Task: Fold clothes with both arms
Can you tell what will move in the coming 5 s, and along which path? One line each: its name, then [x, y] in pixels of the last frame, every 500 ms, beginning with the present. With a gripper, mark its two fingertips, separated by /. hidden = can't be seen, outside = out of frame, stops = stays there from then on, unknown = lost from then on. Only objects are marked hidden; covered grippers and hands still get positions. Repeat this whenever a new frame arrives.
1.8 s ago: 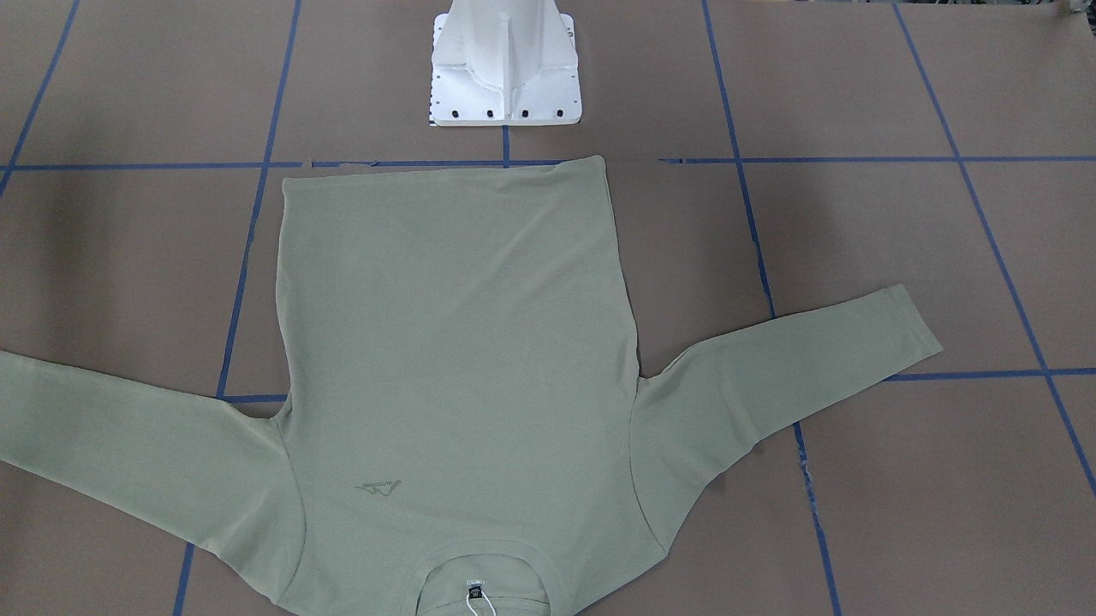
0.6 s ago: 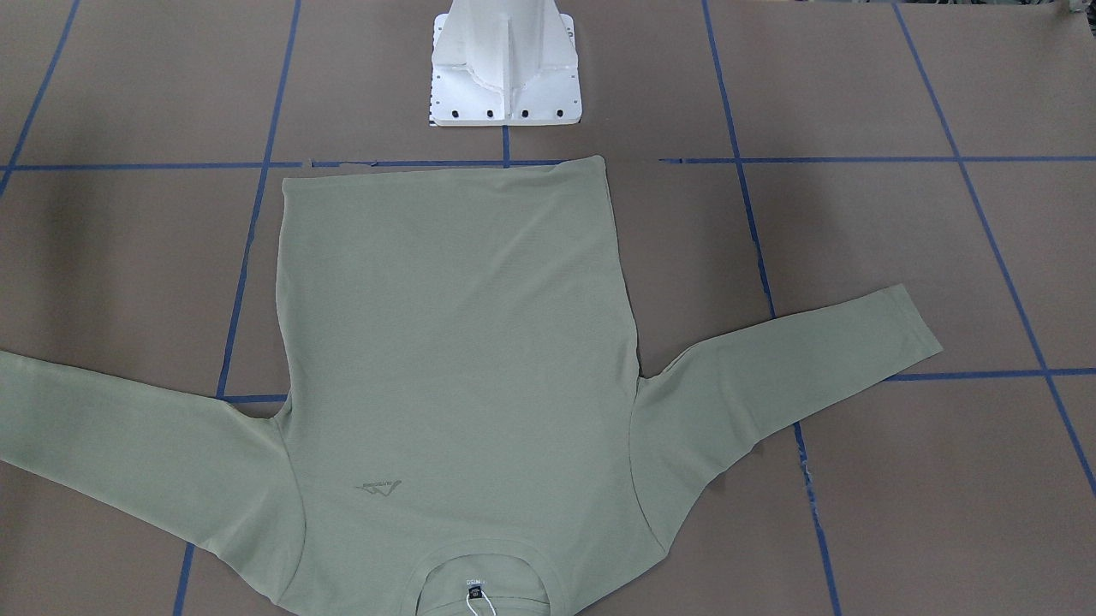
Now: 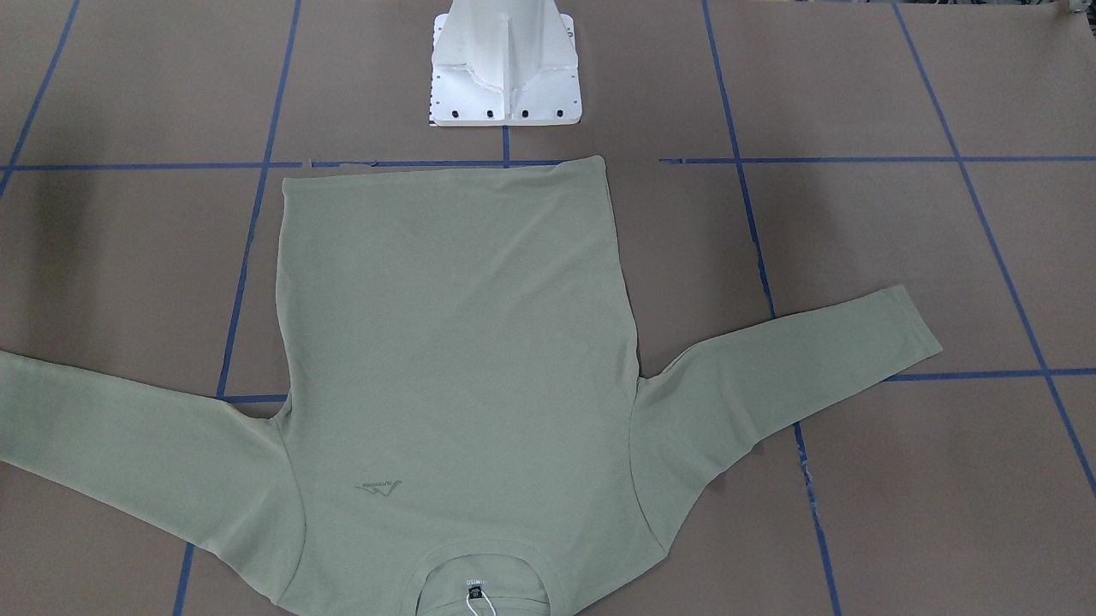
robot's right gripper: outside outside outside outside outside outside outside outside outside outside [19, 402]/[17, 402]

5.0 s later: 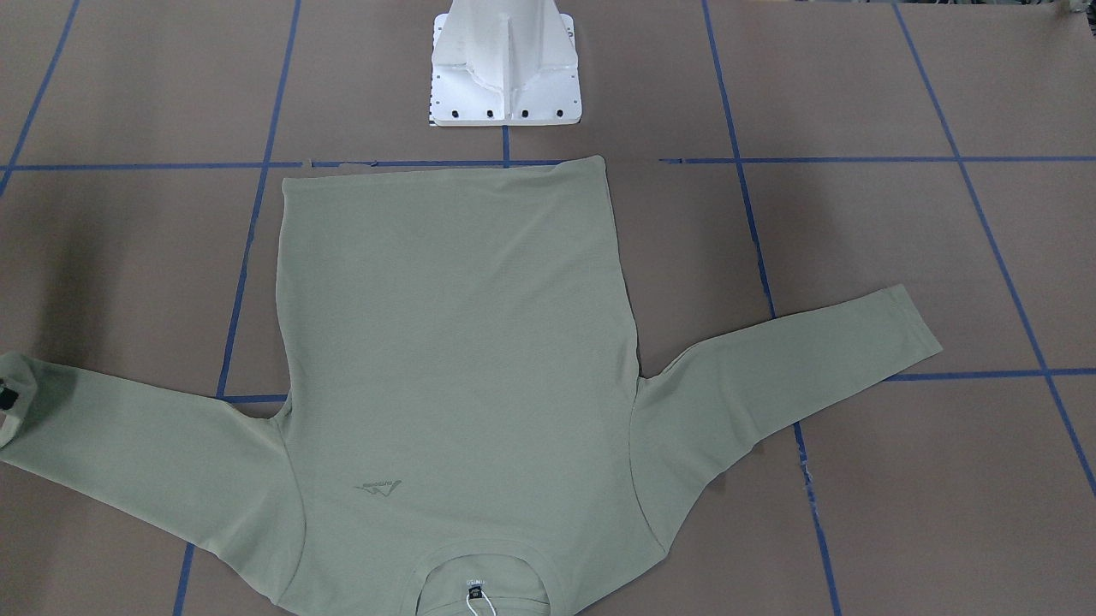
green long-sleeve shirt: [459, 407] [485, 400] [497, 397] stops
robot's left gripper: outside outside outside outside outside/[1052, 249] [1040, 318]/[985, 303] [964, 334]/[918, 326] [944, 339]/[906, 333] [944, 346]/[908, 341] [941, 348]/[912, 344] [911, 350]/[909, 349]
robot's right gripper: [10, 403]/[9, 403] [265, 393]/[264, 392] [542, 388]/[541, 388] [642, 377]/[637, 376] [697, 354]/[649, 349] [653, 329]/[585, 320] [585, 307]/[521, 299] [575, 307]/[512, 300] stops

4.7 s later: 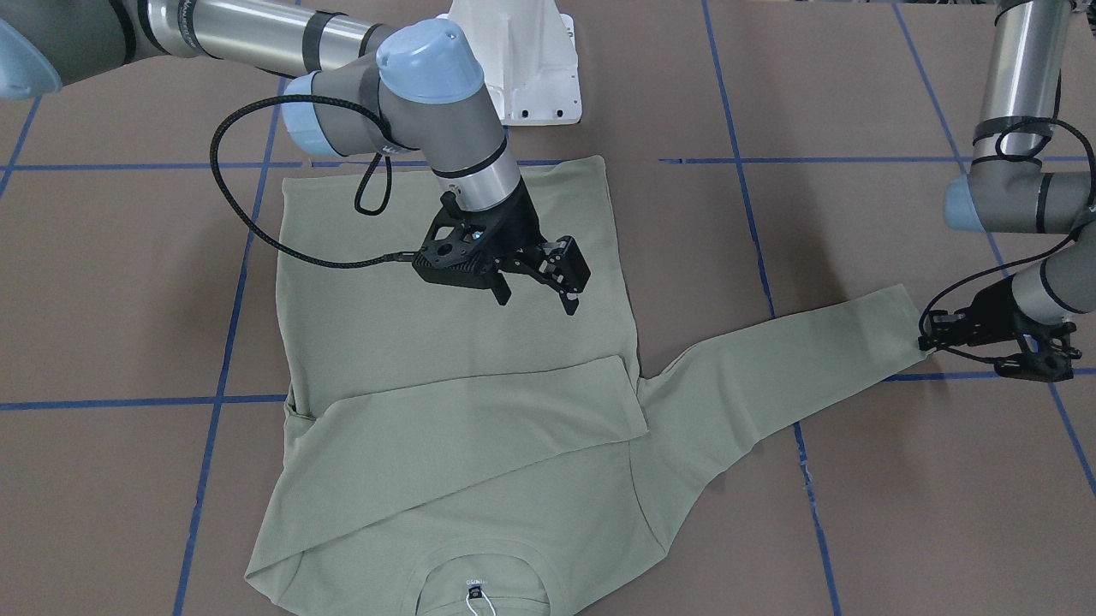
green long-sleeve shirt: [504, 395] [493, 395] [483, 395] [474, 395] [465, 394] stops
robot's left gripper: [933, 348]/[917, 346] [888, 351]/[887, 350] [714, 349]/[712, 349] [481, 369]/[479, 368] [353, 401]/[349, 400] [317, 384]/[279, 381] [380, 314]/[338, 307] [487, 253]/[452, 245] [523, 249]/[489, 241] [537, 255]/[504, 248] [542, 256]/[509, 250]
robot's right gripper: [571, 310]/[509, 302] [556, 317]/[494, 308] [379, 334]/[319, 325] [212, 311]/[154, 305] [173, 302]/[115, 298] [182, 296]/[124, 293] [297, 274]/[241, 271] [350, 234]/[300, 226] [322, 210]/[280, 197] [311, 199]/[274, 186] [309, 194]/[275, 182]

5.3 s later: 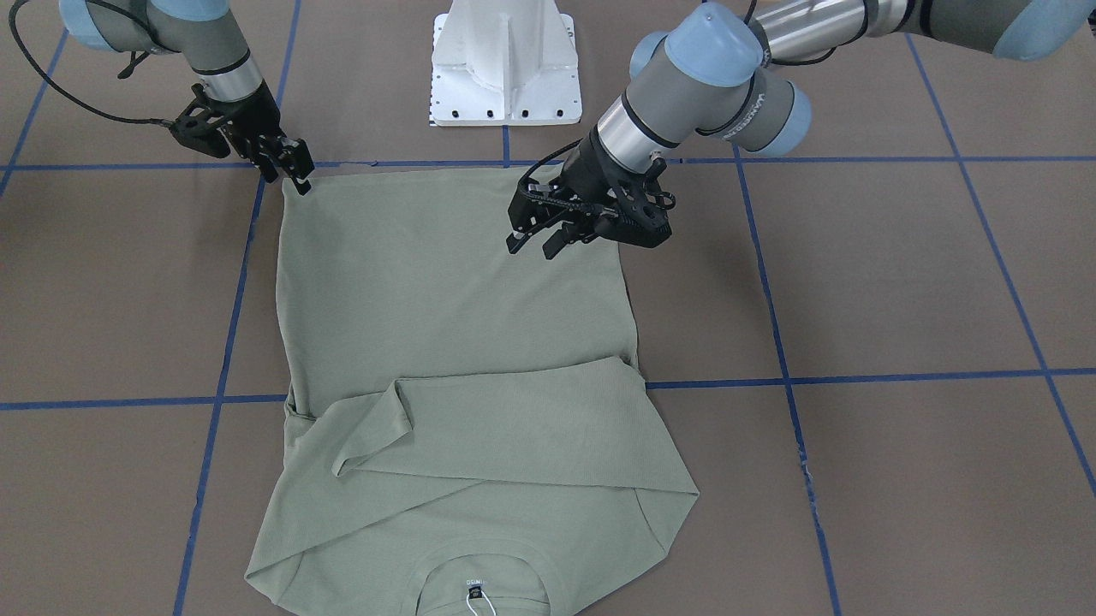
green long-sleeve shirt: [464, 394] [464, 393] [464, 392] [464, 391] [463, 391] [462, 390] [463, 388] [463, 385] [464, 382] [470, 345] [470, 360]
robot's left gripper: [543, 256]/[510, 250] [543, 255]/[509, 249] [549, 253]/[516, 248] [583, 208]/[549, 208] [610, 171]/[582, 177] [614, 163]/[587, 171] [606, 161]/[584, 167] [595, 163]/[594, 163] [604, 130]/[604, 130] [626, 104]/[626, 105] [614, 86]/[614, 86]
robot's right gripper: [306, 193]/[275, 182] [291, 189]/[286, 187] [295, 180]/[295, 180] [291, 165]/[290, 165] [286, 164]/[285, 164] [286, 164]/[285, 164] [286, 163]/[286, 163] [288, 163]/[288, 163] [299, 146]/[299, 146] [319, 101]/[319, 101] [318, 85]/[317, 85]

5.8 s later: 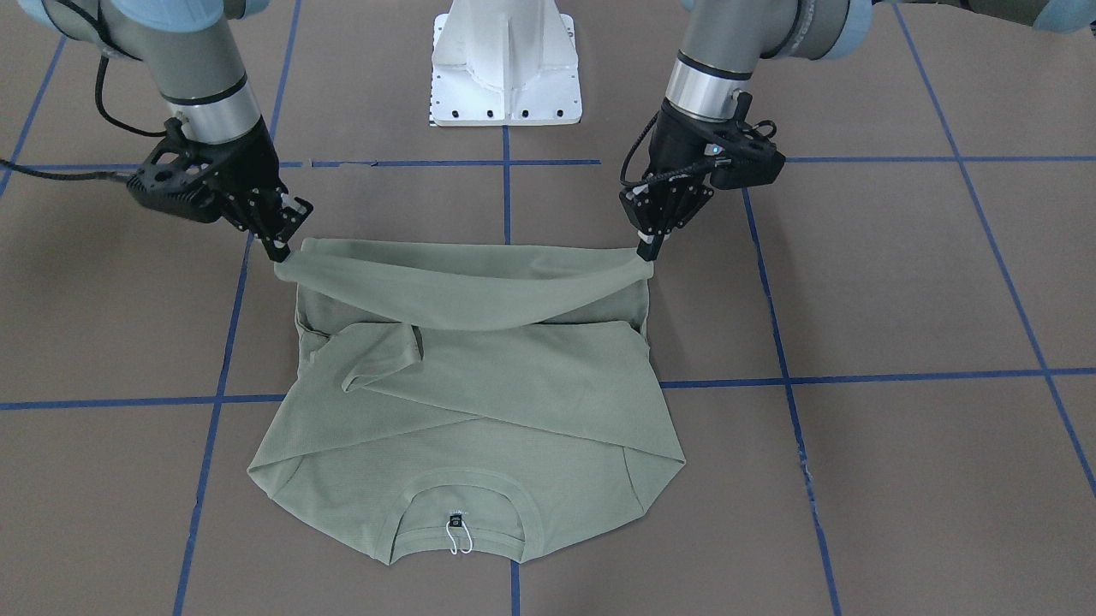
green long-sleeve shirt: [468, 395] [469, 404] [471, 412] [471, 415] [470, 416] [469, 417] [469, 418] [469, 418] [469, 418] [451, 366] [425, 294]
robot's left gripper: [644, 257]/[644, 257] [665, 380]/[664, 380] [677, 454]/[677, 454] [689, 468]/[689, 468] [695, 469]/[689, 472] [701, 464]/[675, 472] [693, 458]/[667, 465] [692, 458]/[666, 465] [692, 458]/[667, 465] [682, 450]/[656, 456] [650, 388]/[623, 389]
robot's right gripper: [283, 259]/[282, 259] [263, 399]/[263, 398] [263, 471]/[262, 470] [253, 490]/[252, 489] [268, 489]/[254, 485] [302, 386]/[263, 373] [319, 319]/[284, 298] [321, 318]/[289, 297] [308, 310]/[303, 307] [309, 244]/[308, 243] [342, 112]/[341, 112]

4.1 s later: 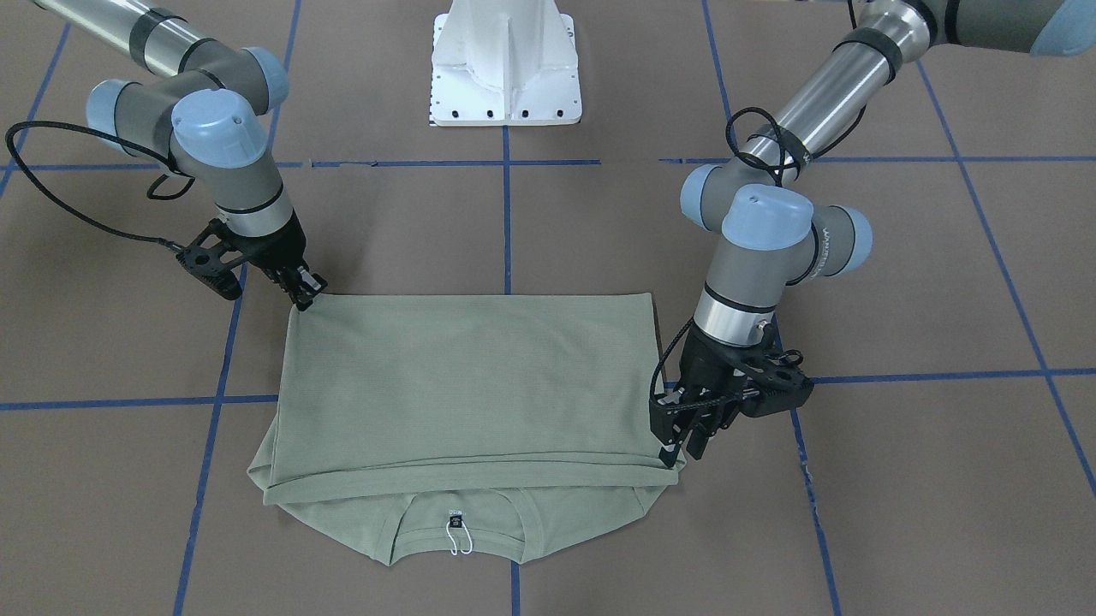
green long-sleeve shirt: [469, 418] [443, 345] [417, 272] [404, 236] [404, 236] [404, 236] [404, 236] [404, 236] [427, 273] [455, 318] [481, 361]
robot's left gripper: [692, 457]/[666, 464] [674, 438]/[647, 443] [641, 367]/[615, 367] [618, 303]/[590, 303] [611, 262]/[583, 270] [600, 243]/[572, 253] [594, 241]/[569, 250] [588, 250]/[573, 255] [594, 273]/[594, 273] [607, 373]/[607, 374] [601, 499]/[600, 500]
robot's right gripper: [305, 304]/[304, 303] [318, 205]/[316, 205] [354, 77]/[353, 76] [377, 54]/[348, 45] [375, 132]/[333, 113] [362, 172]/[322, 152] [358, 180]/[319, 159] [358, 182]/[319, 161] [363, 182]/[323, 161] [371, 184]/[331, 164] [392, 185]/[352, 166]

